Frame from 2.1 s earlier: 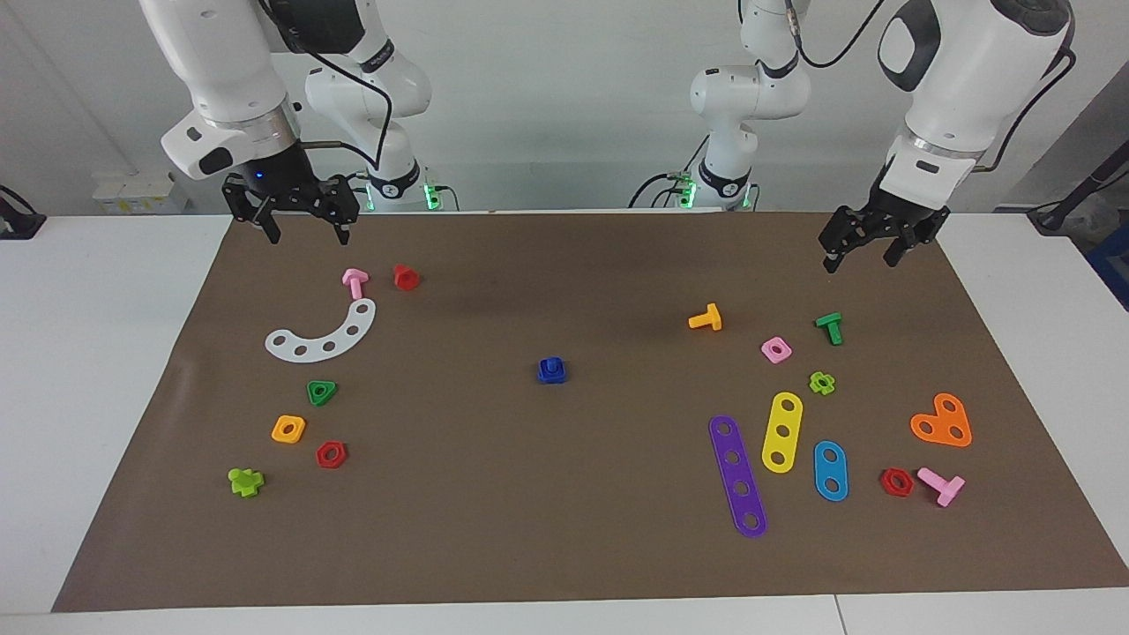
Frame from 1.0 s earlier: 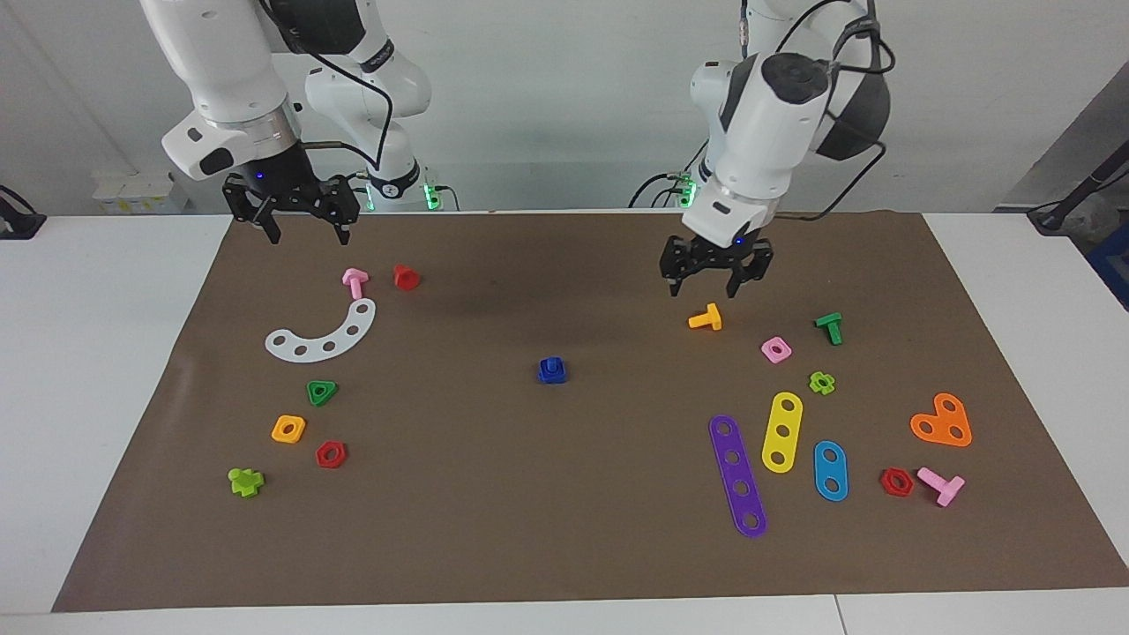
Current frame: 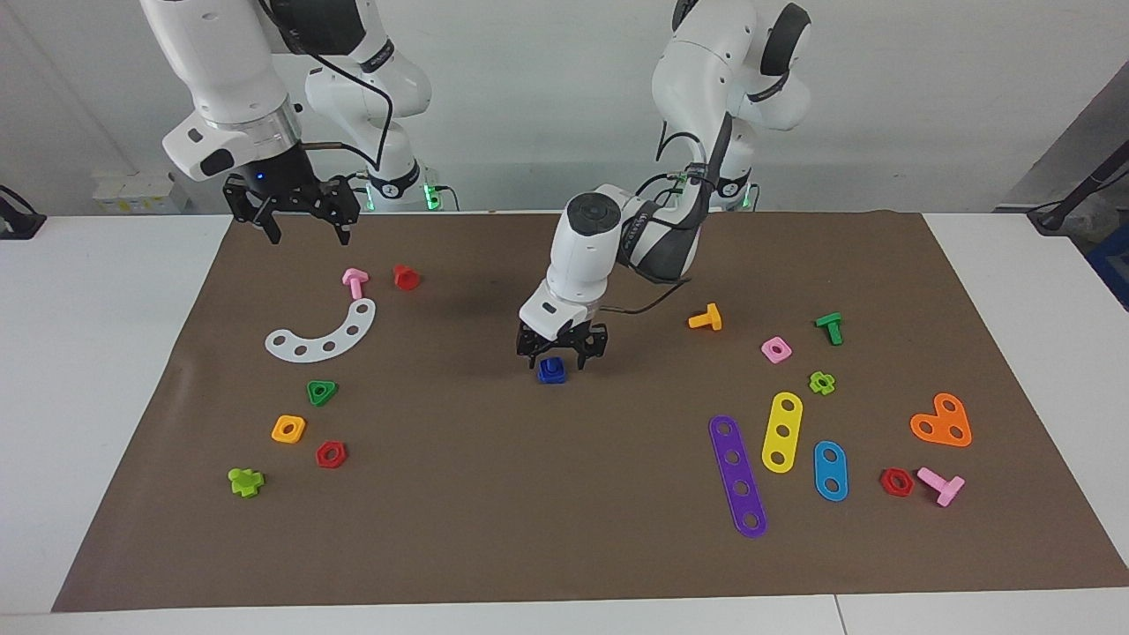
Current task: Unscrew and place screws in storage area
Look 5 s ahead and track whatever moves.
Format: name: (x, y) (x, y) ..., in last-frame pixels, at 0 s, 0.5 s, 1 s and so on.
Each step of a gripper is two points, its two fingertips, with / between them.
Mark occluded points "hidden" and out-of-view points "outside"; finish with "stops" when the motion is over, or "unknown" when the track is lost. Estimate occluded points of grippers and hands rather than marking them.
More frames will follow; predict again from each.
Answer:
blue square nut: (552, 369) (552, 369) (552, 369) (552, 368) (561, 364) (641, 383) (716, 382) stops
robot's left gripper: (532, 366)/(577, 366) (523, 363)/(564, 365) (530, 367)/(563, 368) (537, 369)/(560, 370) (543, 362)/(567, 361) (631, 386)/(656, 383) (711, 378)/(735, 380) (701, 374)/(740, 378) (760, 358)/(809, 359) (817, 293)/(869, 290) (850, 279)/(906, 274)
robot's right gripper: (278, 238)/(342, 239) (278, 238)/(342, 239) (279, 238)/(342, 240) (279, 238)/(342, 240) (279, 238)/(342, 240) (305, 247)/(368, 250) (402, 281)/(461, 282) (490, 331)/(544, 333) (513, 360)/(562, 362) (530, 369)/(572, 371) (545, 372)/(555, 372)

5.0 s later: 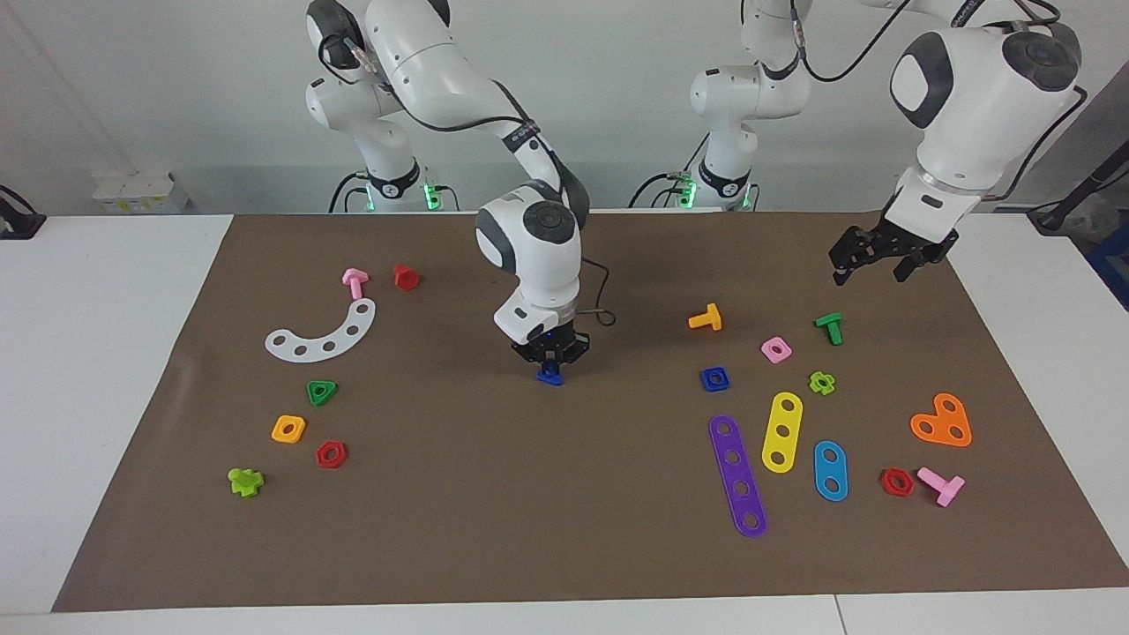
blue triangular-head screw: (550, 372) (503, 367) (438, 369) (412, 372) (386, 372) stops
robot's left gripper: (846, 279)/(902, 275) (907, 275)/(957, 263) stops
robot's right gripper: (544, 372)/(556, 372) (500, 364)/(510, 365) (428, 366)/(438, 367) (403, 369)/(413, 371) (377, 369)/(387, 370) (351, 359)/(395, 363) (325, 319)/(377, 325) (303, 277)/(361, 285) (294, 251)/(358, 258) (299, 240)/(362, 246) (290, 238)/(355, 245)

